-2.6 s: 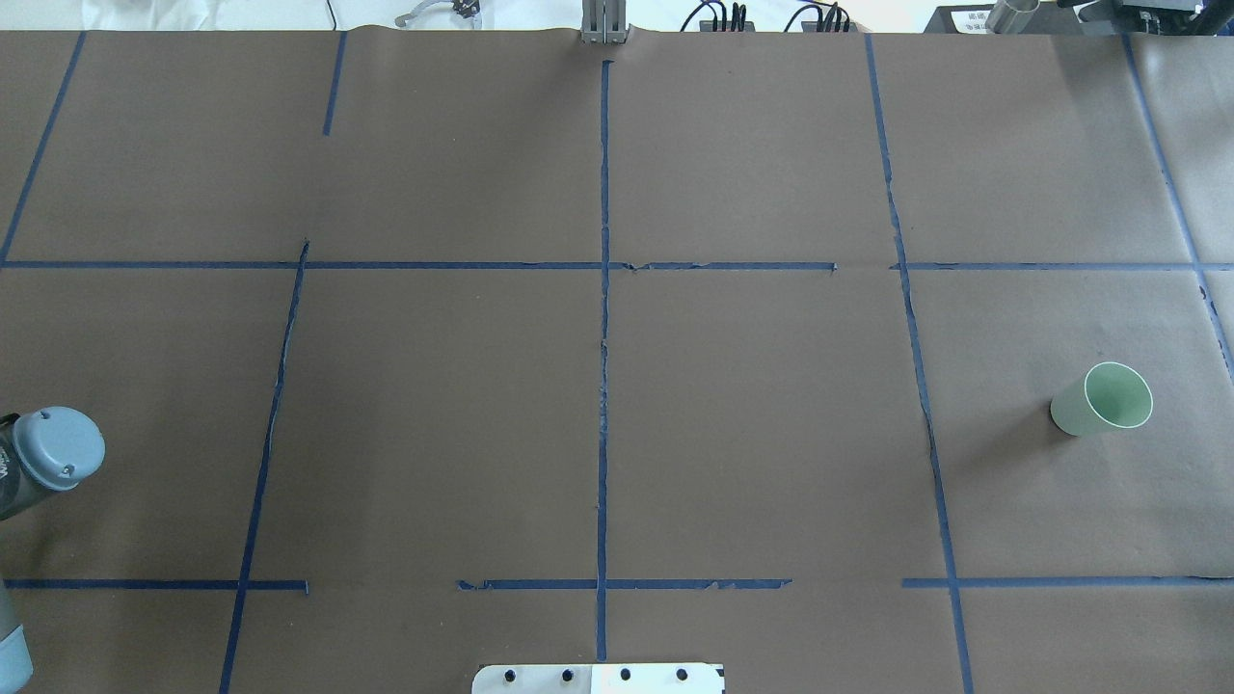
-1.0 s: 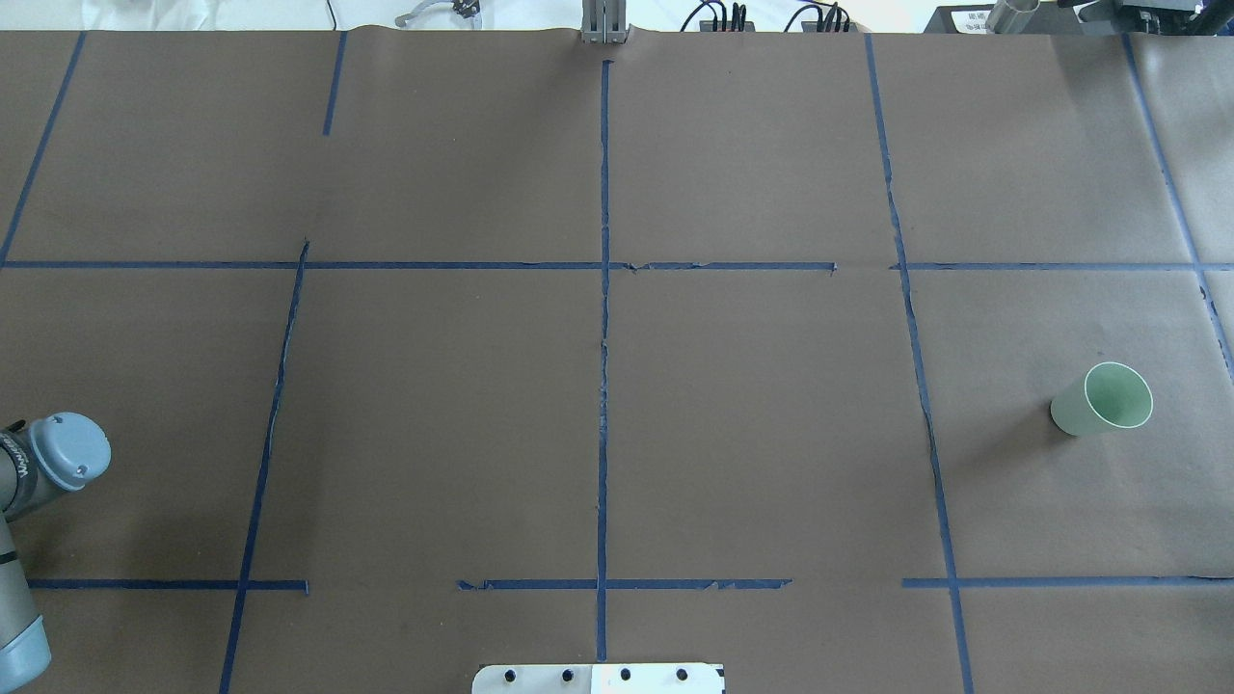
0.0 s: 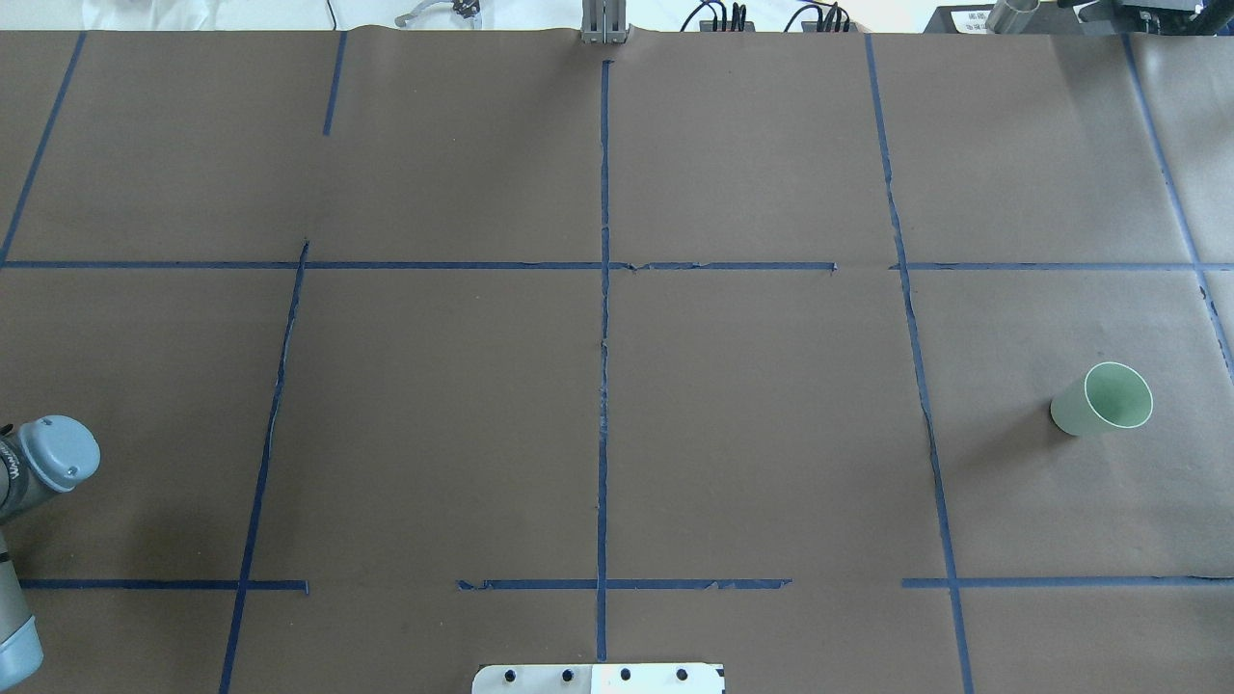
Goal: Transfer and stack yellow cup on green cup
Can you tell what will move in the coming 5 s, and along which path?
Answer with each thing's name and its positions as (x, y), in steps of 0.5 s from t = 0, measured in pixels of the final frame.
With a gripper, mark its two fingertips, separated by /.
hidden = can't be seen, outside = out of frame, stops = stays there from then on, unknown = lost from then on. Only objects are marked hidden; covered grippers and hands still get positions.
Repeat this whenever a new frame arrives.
robot's left gripper: outside outside outside outside outside outside outside outside outside outside (11, 224)/(70, 189)

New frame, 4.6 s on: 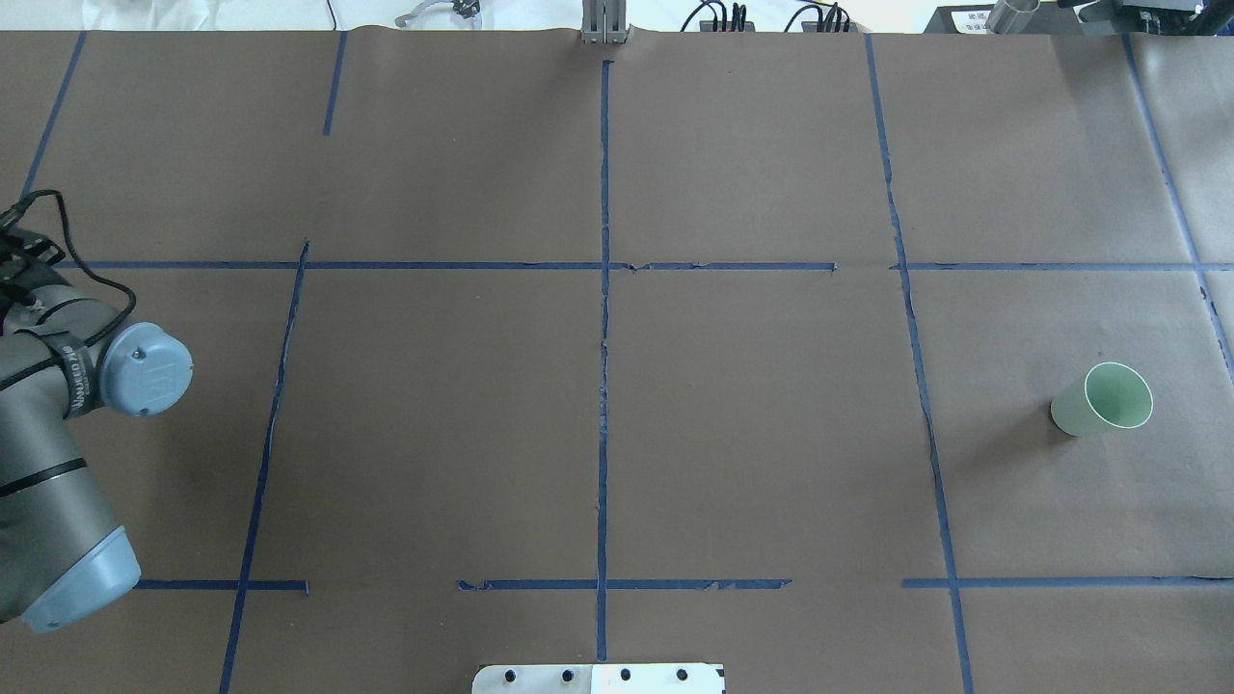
yellow cup: hidden hidden (170, 179) (251, 213) (337, 249) (422, 285) (519, 314) (565, 327) (596, 334) stops
robot's left gripper: outside (36, 214)/(94, 180) (152, 194)/(208, 174) (230, 180)/(289, 179) (296, 219)/(354, 227) (408, 276)/(460, 293) (509, 307)/(556, 334) (569, 303)/(616, 339) (587, 314)/(634, 356) (579, 309)/(629, 348) (580, 319)/(628, 359)
robot's right gripper: outside outside outside outside outside outside (1114, 250)/(1171, 232) (1044, 272)/(1105, 250) (953, 266)/(1017, 253) (754, 270)/(829, 279) (641, 277)/(723, 295)

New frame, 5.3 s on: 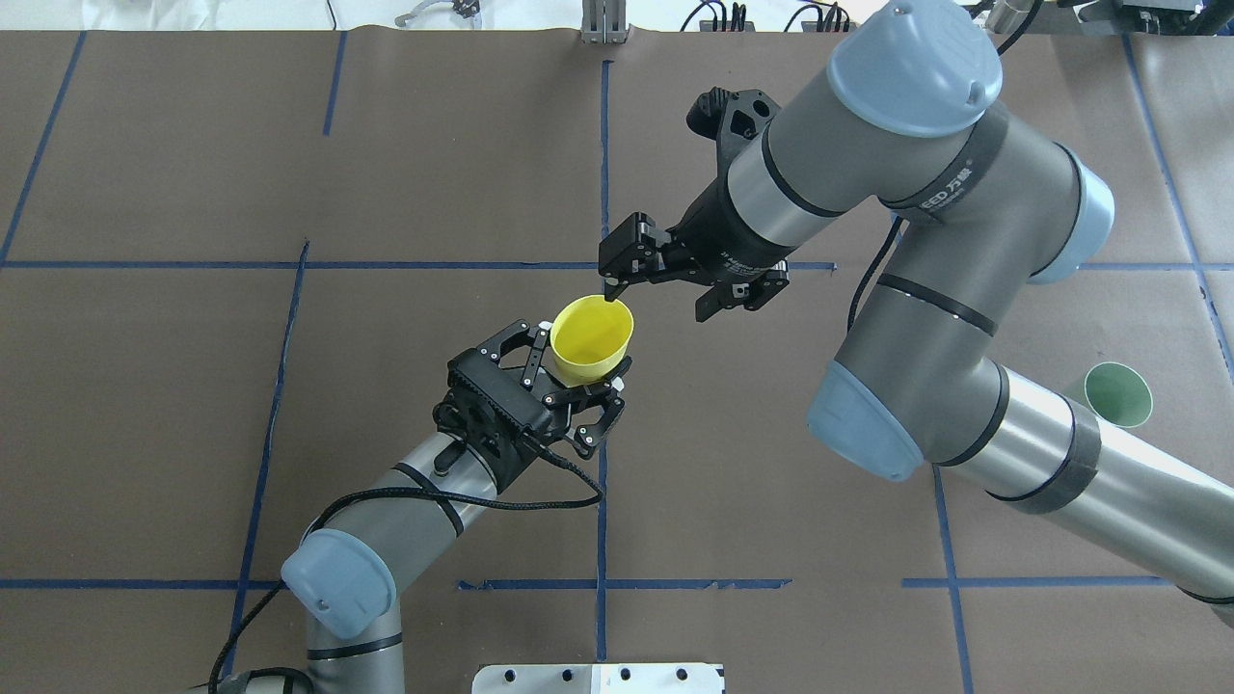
yellow cup: (588, 341) (587, 340) (585, 338) (584, 337) (582, 334) (594, 340) (618, 322) (682, 297) (836, 253) (1020, 269) (1090, 302)
robot's left gripper: (579, 320)/(628, 359) (580, 318)/(629, 358) (579, 314)/(629, 354) (578, 312)/(628, 351) (572, 317)/(625, 355) (562, 360)/(638, 408) (558, 356)/(634, 404) (536, 310)/(614, 355) (465, 274)/(544, 314) (330, 276)/(408, 304) (247, 282)/(323, 304)
robot's right gripper: (610, 295)/(693, 313) (593, 323)/(675, 338) (595, 332)/(657, 343) (614, 338)/(625, 340) (616, 331)/(623, 332) (623, 321)/(629, 323) (676, 299)/(680, 300) (791, 251)/(795, 253) (973, 247)/(977, 249) (1129, 280)/(1133, 282) (1175, 308)/(1179, 310)

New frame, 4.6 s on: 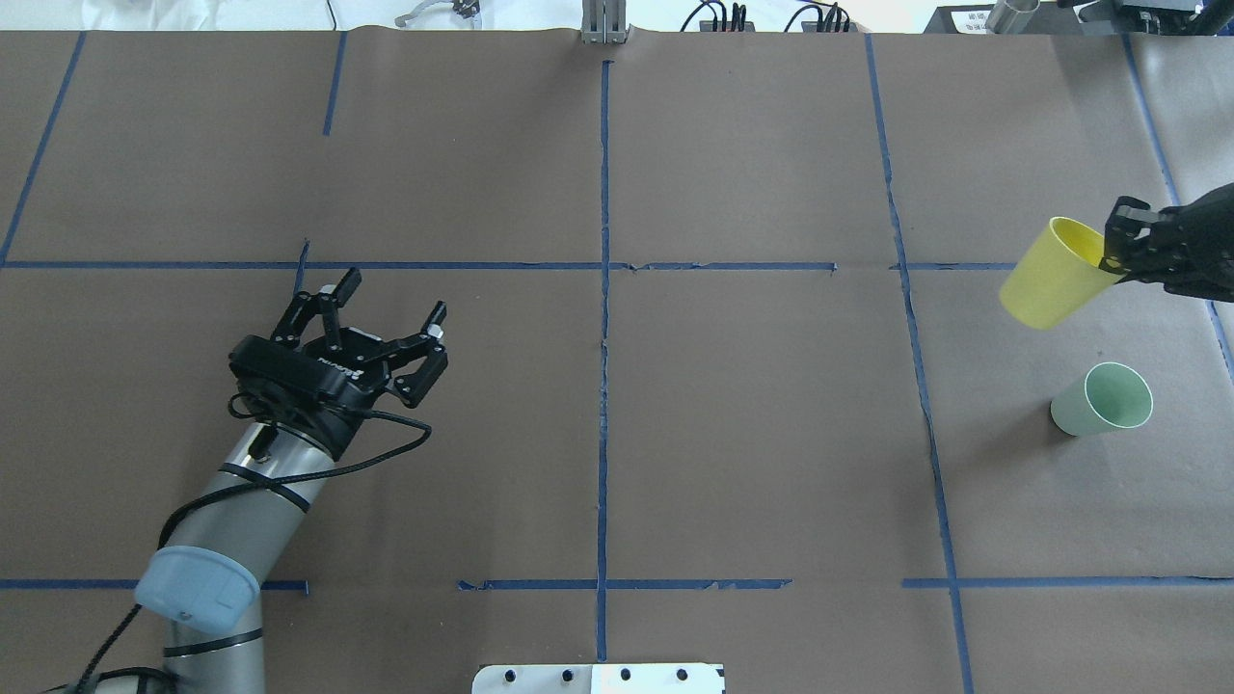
yellow cup: (1059, 272) (1098, 310) (1129, 339) (1138, 346) (1145, 355) (1147, 365) (1135, 382) (1118, 393) stops
robot's left gripper: (303, 279)/(380, 305) (243, 280)/(319, 301) (219, 245)/(294, 267) (162, 204)/(237, 225) (138, 199)/(212, 219) (139, 196)/(213, 216) (141, 195)/(216, 215) (117, 216)/(191, 235) (33, 212)/(114, 234) outside outside
robot's right gripper: (1148, 288)/(1152, 290) (1171, 312)/(1175, 314) (1169, 335)/(1173, 336) (1178, 338)/(1181, 339) (1186, 350)/(1190, 351) (1192, 358)/(1196, 359) (1178, 363)/(1203, 370) (1141, 360)/(1221, 380) (1129, 350)/(1210, 363) (1184, 304)/outside (1232, 272)/outside

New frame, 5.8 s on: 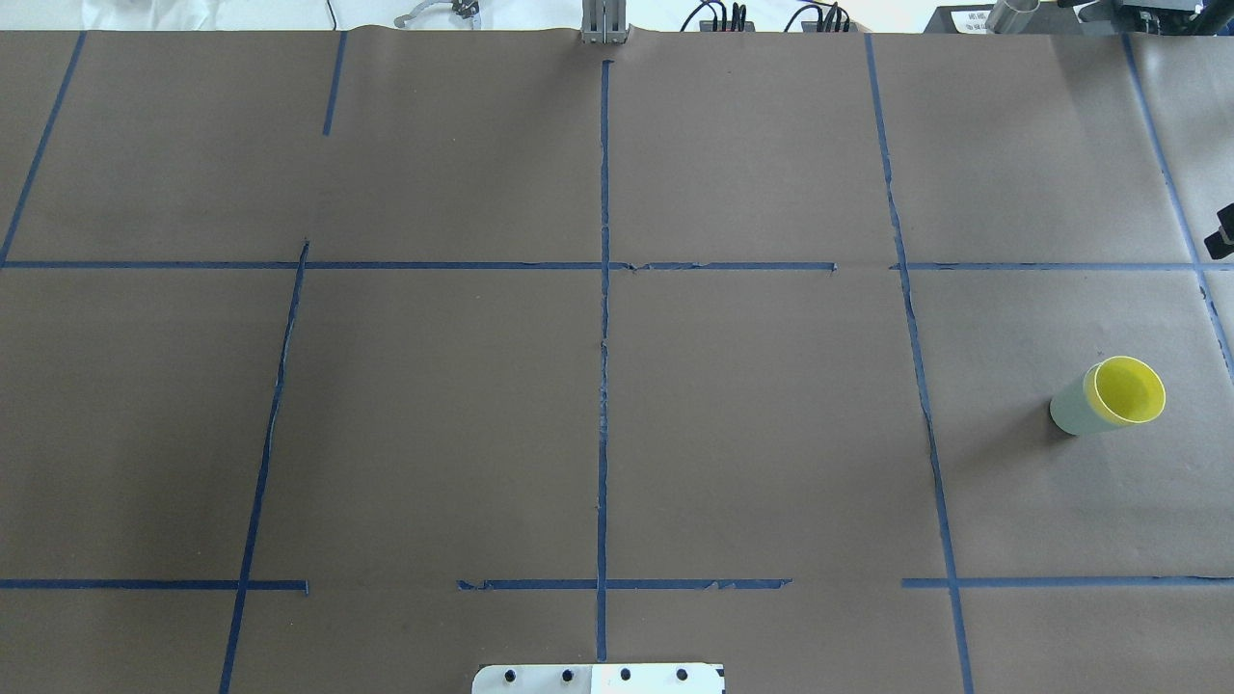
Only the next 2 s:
robot's right gripper: (1213, 252)/outside (1218, 284)/outside outside outside outside

